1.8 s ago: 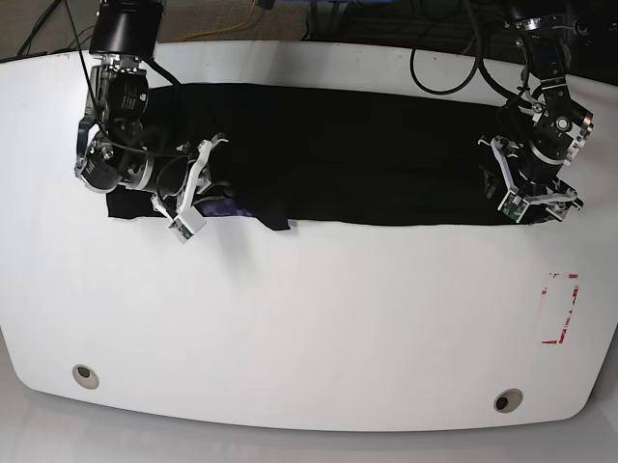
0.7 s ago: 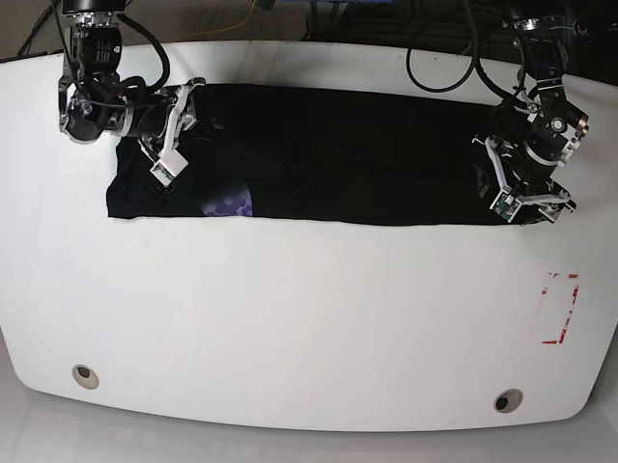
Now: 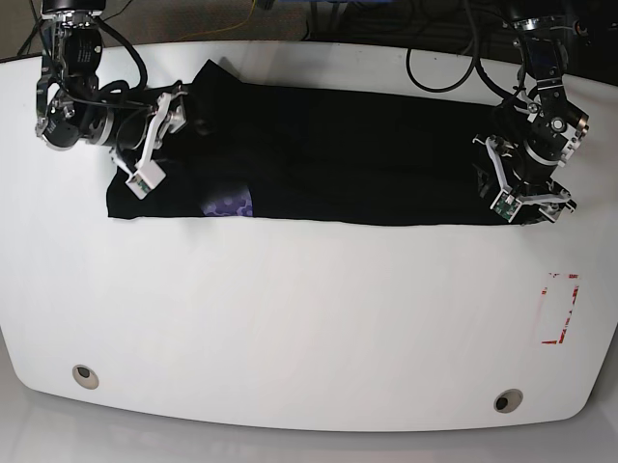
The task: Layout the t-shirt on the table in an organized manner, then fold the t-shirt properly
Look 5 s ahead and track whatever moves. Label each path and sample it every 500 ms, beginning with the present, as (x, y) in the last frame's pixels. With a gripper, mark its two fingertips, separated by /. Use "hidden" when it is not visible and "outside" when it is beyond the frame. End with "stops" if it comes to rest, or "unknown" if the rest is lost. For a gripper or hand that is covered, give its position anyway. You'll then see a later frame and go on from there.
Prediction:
black t-shirt: (319, 155) (319, 155) (319, 155) (317, 168) (306, 184) (303, 186) (305, 188) stops
robot's left gripper: (518, 224)/(483, 200) (475, 229)/(469, 226) (463, 182)/(461, 181) (450, 164)/(448, 163) (431, 176)/(429, 175) (459, 200)/(457, 198) (517, 254)/(515, 253) (517, 256)/(515, 255) (515, 240)/(513, 238) (539, 215)/(536, 214) (549, 258)/(547, 256)
robot's right gripper: (218, 127)/(190, 149) (211, 178)/(205, 181) (204, 157)/(203, 158) (190, 151)/(190, 151) (169, 181)/(169, 181) (168, 183)/(167, 183) (174, 183)/(174, 183) stops

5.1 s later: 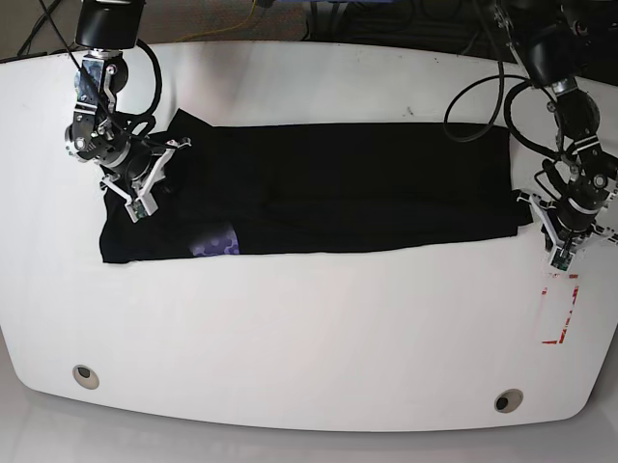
robot's left gripper: (551, 258)/(549, 257) (526, 250)/(524, 249) (525, 230)/(523, 229) (525, 193)/(523, 191) (525, 172)/(523, 171) (560, 226)/(535, 214) (547, 230)/(508, 216) (543, 228)/(504, 217) (538, 219)/(500, 209) (530, 218)/(509, 212) (521, 215)/(519, 215)

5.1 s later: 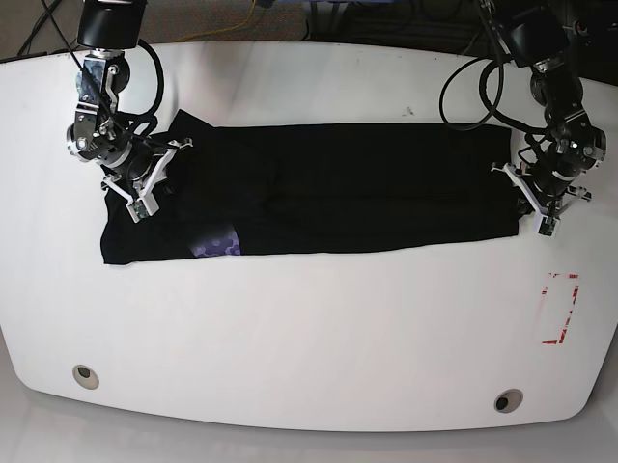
robot's left gripper: (521, 215)/(519, 214) (529, 203)/(527, 202) (527, 174)/(525, 173) (546, 172)/(544, 172) (553, 151)/(551, 150) (559, 176)/(545, 171) (567, 215)/(525, 202) (531, 192)/(491, 183) (531, 183)/(493, 177) (504, 197)/(468, 190) (484, 200)/(456, 193)

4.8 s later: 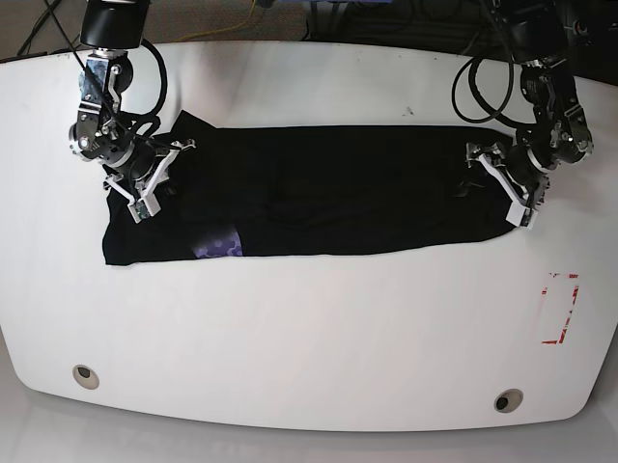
black t-shirt: (308, 191) (306, 190) (313, 194) (331, 192) (324, 194) (295, 195) (274, 193) (268, 192) stops
robot's left gripper: (490, 201)/(454, 192) (471, 194)/(467, 193) (487, 210)/(482, 208) (510, 216)/(505, 213) (496, 233)/(491, 230) (421, 246)/(417, 243) (350, 228)/(346, 224) (327, 217)/(323, 213) (326, 215)/(322, 210) (306, 238)/(279, 206) (316, 267)/(287, 231)
robot's right gripper: (185, 185)/(185, 185) (185, 185)/(185, 185) (187, 185)/(187, 186) (198, 181)/(198, 181) (206, 180)/(206, 180) stops

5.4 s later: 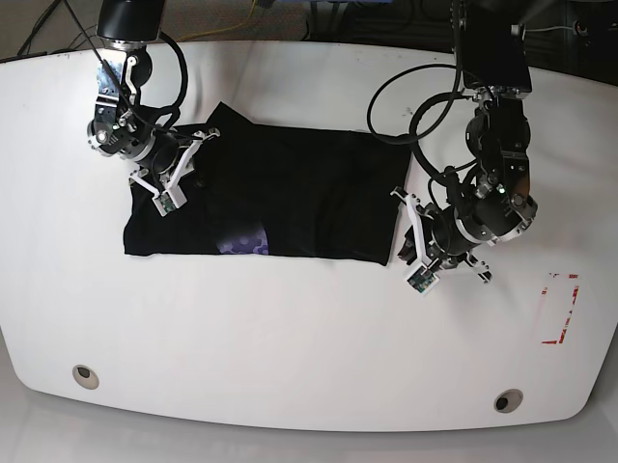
robot's left gripper: (402, 261)/(397, 257) (402, 223)/(400, 220) (364, 188)/(363, 185) (287, 171)/(286, 168) (267, 209)/(266, 206) (349, 227)/(347, 224) (361, 201)/(359, 198) (388, 203)/(386, 201) stops
robot's right gripper: (207, 181)/(207, 181) (207, 181)/(207, 181) (207, 181)/(207, 181) (207, 181)/(207, 181) (208, 181)/(207, 181) (208, 181)/(207, 181) (207, 183)/(207, 183) (207, 183)/(207, 183) (208, 183)/(207, 184) (214, 198)/(188, 211) (149, 233)/(103, 234)

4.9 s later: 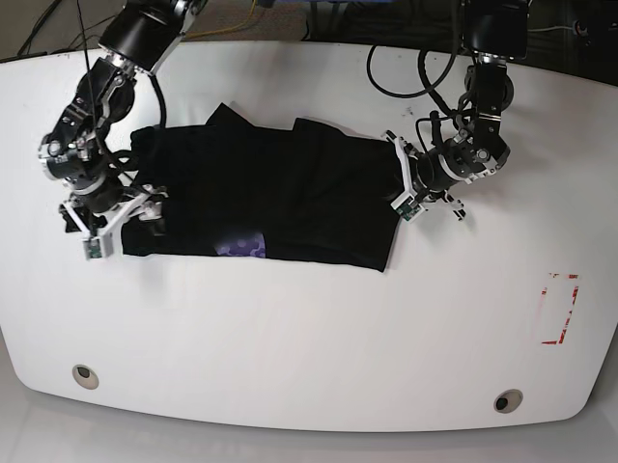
black t-shirt: (267, 193) (267, 193) (267, 193) (268, 192) (269, 189) (279, 192) (303, 201) (319, 205) (327, 207) (330, 209) (331, 210)
robot's right gripper: (164, 234)/(117, 239) (144, 214)/(109, 206) (166, 211)/(137, 202) (177, 213)/(152, 204) (177, 202)/(172, 201) (193, 217)/(188, 218) (267, 221)/(262, 223) (311, 228)/(305, 231) (324, 231)/(319, 233) (354, 235)/(349, 238) (386, 249)/(355, 268)

